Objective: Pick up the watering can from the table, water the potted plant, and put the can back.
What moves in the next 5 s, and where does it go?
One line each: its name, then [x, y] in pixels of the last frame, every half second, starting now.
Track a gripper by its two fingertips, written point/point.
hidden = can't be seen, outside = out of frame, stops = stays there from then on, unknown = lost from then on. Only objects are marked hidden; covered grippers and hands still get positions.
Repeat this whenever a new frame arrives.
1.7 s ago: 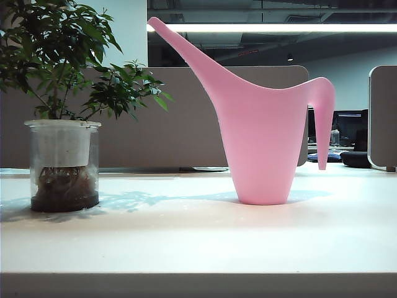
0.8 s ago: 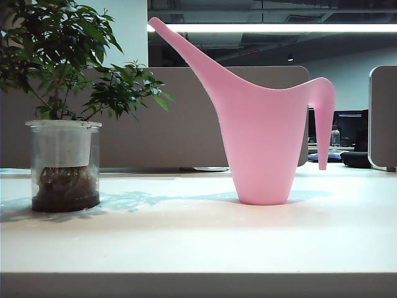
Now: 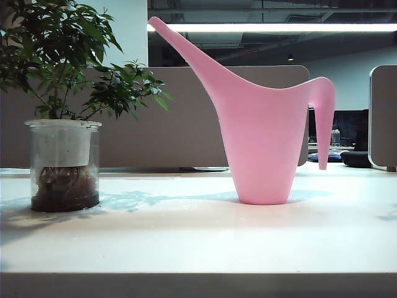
pink watering can: [259, 125] [259, 125] [259, 124] [259, 124] [259, 121] [253, 102] [242, 75] [232, 48] [221, 33] [217, 28] [220, 30]
robot's right gripper: outside [344, 121]/[386, 123] [312, 135]/[345, 138] [302, 127]/[332, 130] [308, 121]/[319, 122] [321, 70]/[332, 69] [310, 24]/[322, 20] outside outside outside outside

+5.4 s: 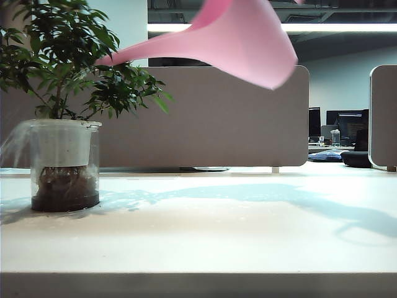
pink watering can: [230, 37] [253, 59] [251, 92] [251, 122] [255, 125] stops
robot's right gripper: outside [303, 16]/[315, 11] [303, 95]/[316, 95] [308, 119]/[321, 120] [304, 120]/[325, 121] [317, 119]/[342, 120] [364, 50]/[371, 51] outside outside outside outside

